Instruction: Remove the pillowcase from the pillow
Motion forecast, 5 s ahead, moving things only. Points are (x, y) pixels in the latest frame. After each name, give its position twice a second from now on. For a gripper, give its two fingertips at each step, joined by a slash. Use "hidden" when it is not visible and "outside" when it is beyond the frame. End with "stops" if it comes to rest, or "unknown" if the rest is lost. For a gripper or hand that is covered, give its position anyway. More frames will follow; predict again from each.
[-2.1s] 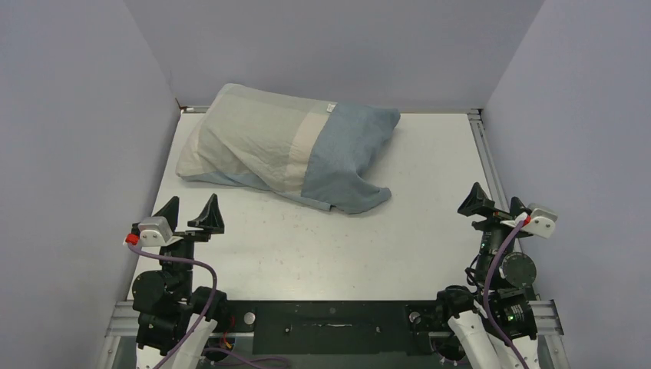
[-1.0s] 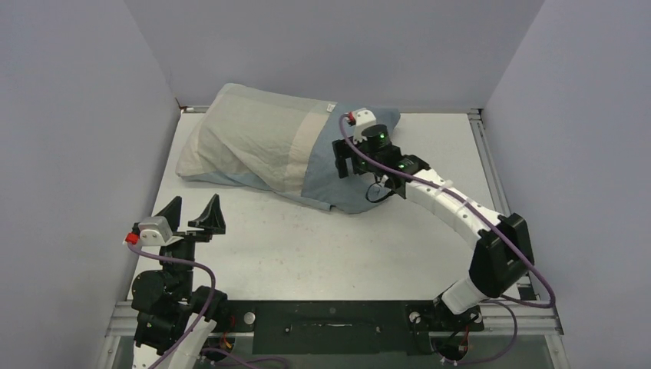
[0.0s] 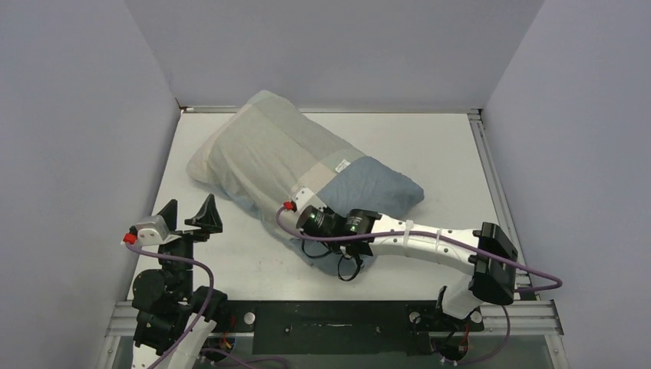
blue and beige pillowcase: (302, 179) (304, 181) (308, 177) (302, 165) (274, 183) (278, 168) (294, 155) (318, 149) stops
white pillow: hidden hidden hidden hidden hidden (274, 162) (291, 150) (312, 146) stops
robot's left gripper: (175, 198)/(210, 193) (156, 207)/(189, 193) (150, 212)/(182, 195) (152, 211)/(184, 195) (155, 209)/(188, 194) (158, 207)/(191, 194) (159, 206)/(193, 194) (161, 205)/(195, 194) (178, 198)/(213, 196) (240, 186)/(269, 188) (295, 196)/(324, 205)
robot's right gripper: (327, 229)/(331, 225) (291, 220)/(311, 192) (295, 210)/(305, 185) (296, 185)/(297, 182) (269, 172)/(271, 170) (291, 143)/(293, 144) (318, 133)/(319, 136) (352, 125)/(367, 136) (372, 133)/(399, 136) (360, 187)/(389, 181) (355, 205)/(385, 203)

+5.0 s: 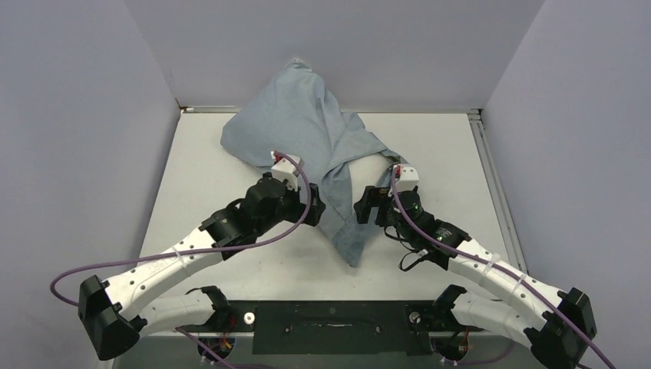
blue and beige pillowcase: (315, 152) (315, 152) (315, 152) (314, 152) (308, 150) (297, 149) (294, 149) (305, 155) (311, 158) stops
white pillow: (310, 149) (310, 149) (310, 149) (309, 150) (304, 153) (294, 154) stops
robot's left gripper: (295, 196)/(324, 205) (312, 180)/(343, 189) (330, 177)/(361, 188) (323, 182)/(352, 192) (289, 184)/(319, 191) (273, 188)/(303, 194) (273, 186)/(303, 194) stops
robot's right gripper: (355, 205)/(385, 203) (359, 194)/(387, 197) (359, 207)/(387, 209) (381, 218)/(410, 224) (389, 225)/(415, 236) (377, 203)/(404, 204) (343, 198)/(370, 186) (398, 173)/(426, 176) (403, 174)/(430, 181) (349, 207)/(373, 196) (314, 258)/(326, 228)

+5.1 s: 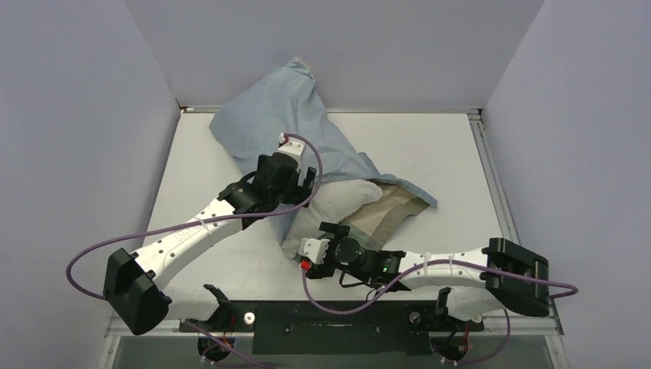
blue and beige pillowcase: (312, 159) (312, 159) (312, 159) (312, 158) (313, 156) (313, 156) (310, 158) (304, 161) (297, 159) (290, 155) (296, 158)
white pillow: (295, 156) (295, 156) (295, 155) (297, 148) (299, 144) (299, 144) (301, 148) (304, 160) (301, 171) (301, 178) (302, 182)
robot's left gripper: (276, 182)/(306, 191) (268, 175)/(300, 183) (255, 175)/(288, 180) (253, 192)/(286, 196) (280, 210)/(308, 215) (289, 214)/(310, 220) (282, 202)/(283, 202) (263, 201)/(265, 201) (251, 208)/(268, 201) (237, 194)/(265, 184) (252, 200)/(279, 192)
robot's right gripper: (313, 256)/(322, 226) (308, 244)/(314, 217) (310, 220)/(311, 218) (325, 200)/(327, 197) (329, 196)/(331, 194) (328, 196)/(331, 194) (340, 190)/(343, 187) (354, 201)/(357, 198) (334, 231)/(337, 225) (336, 198)/(353, 178) (352, 197)/(370, 193)

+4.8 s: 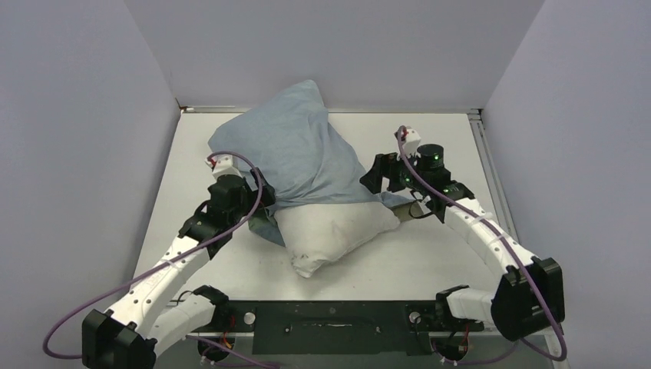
blue and beige pillowcase: (291, 155) (311, 162) (375, 173) (374, 170) (374, 170) (375, 170) (377, 169) (383, 171) (385, 175) (385, 181) (386, 185)
white pillow: (302, 178) (308, 187) (357, 182) (356, 176) (356, 176) (356, 176) (356, 175) (351, 173) (346, 175) (343, 179) (344, 190)
robot's left gripper: (244, 198)/(272, 189) (263, 195)/(290, 188) (290, 158)/(318, 155) (264, 189)/(292, 188) (275, 231)/(300, 230) (289, 226)/(308, 224) (293, 223)/(294, 222) (278, 208)/(279, 208) (270, 193)/(272, 193) (274, 207)/(275, 207) (261, 210)/(284, 210)
robot's right gripper: (360, 181)/(382, 174) (326, 231)/(339, 220) (322, 240)/(338, 226) (312, 223)/(331, 209) (312, 221)/(331, 208) (313, 221)/(331, 209) (334, 211)/(337, 210) (389, 185)/(392, 185) (407, 194)/(410, 195) (395, 179)/(416, 178) (346, 166)/(368, 154)

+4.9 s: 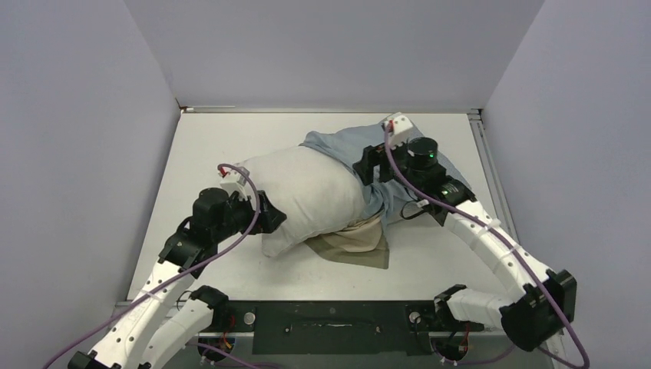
blue and beige pillowcase: (386, 186) (391, 184) (392, 183) (385, 189) (400, 191) (371, 205) stops
white pillow: (344, 190) (343, 192) (343, 193) (342, 197) (345, 203) (322, 211) (322, 211) (324, 213) (325, 213) (326, 213) (324, 207)
robot's left gripper: (263, 215)/(285, 215) (265, 168)/(292, 165) (282, 178)/(294, 176) (285, 184)/(286, 184) (272, 192)/(273, 192) (249, 199)/(251, 198) (248, 194)/(261, 192) (264, 202)/(287, 208) (282, 223)/(309, 237) (291, 226)/(320, 242) (302, 220)/(304, 221)
robot's right gripper: (354, 165)/(377, 154) (316, 161)/(334, 144) (318, 156)/(324, 149) (342, 137)/(344, 136) (383, 136)/(384, 137) (415, 141)/(418, 144) (392, 126)/(410, 128) (348, 211)/(368, 202) (346, 245)/(364, 234) (339, 260)/(354, 250) (345, 256)/(353, 251)

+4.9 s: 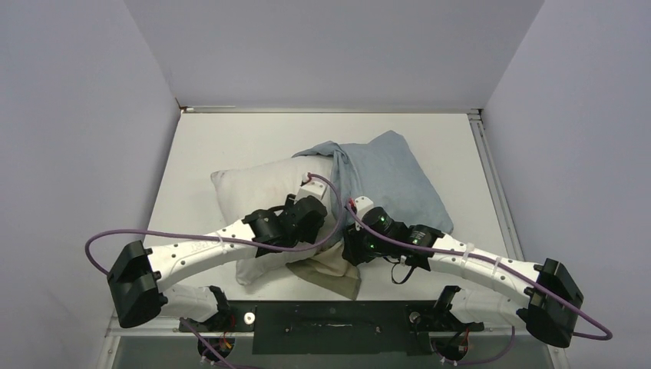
blue and beige pillowcase: (378, 205) (356, 198) (331, 194) (326, 191) (333, 190) (341, 188) (356, 185) (372, 186) (393, 198) (402, 204) (403, 206)
white pillow: (328, 208) (308, 202) (284, 199) (271, 202) (274, 204) (275, 208) (282, 217) (299, 222) (319, 233) stops
robot's left gripper: (299, 222)/(311, 227) (291, 210)/(293, 210) (257, 200)/(259, 200) (255, 203)/(257, 203) (263, 200)/(265, 200) (255, 194)/(257, 194) (247, 185)/(249, 186) (264, 200)/(265, 200) (303, 228)/(304, 229) (285, 192)/(310, 203) (289, 171)/(312, 171)
robot's right gripper: (343, 256)/(353, 250) (355, 249)/(357, 248) (400, 198)/(402, 197) (337, 221)/(350, 210) (315, 236)/(328, 223) (347, 206)/(349, 205) (416, 164)/(418, 163) (435, 168)/(438, 168) (440, 160)/(462, 164) (416, 155)/(442, 154) (389, 166)/(414, 161)

